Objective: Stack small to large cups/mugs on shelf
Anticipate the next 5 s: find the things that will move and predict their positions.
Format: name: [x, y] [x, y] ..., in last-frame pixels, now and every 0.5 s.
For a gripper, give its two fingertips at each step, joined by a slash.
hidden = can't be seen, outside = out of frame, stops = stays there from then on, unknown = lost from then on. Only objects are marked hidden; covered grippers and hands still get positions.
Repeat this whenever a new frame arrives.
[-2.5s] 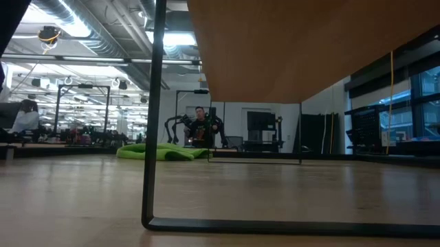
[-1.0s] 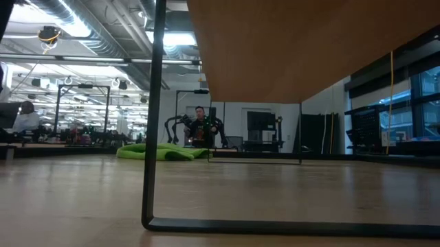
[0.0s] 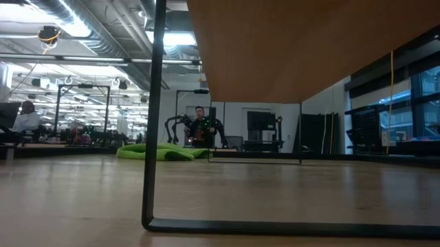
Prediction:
robot's left gripper: outside outside [107, 14]/[107, 9] [111, 31]/[111, 26] [109, 55]/[109, 51] [105, 77]/[106, 74] [105, 84]/[106, 82] stops
robot's right gripper: outside outside outside outside [362, 2]/[360, 3] [359, 12]/[358, 14] stops

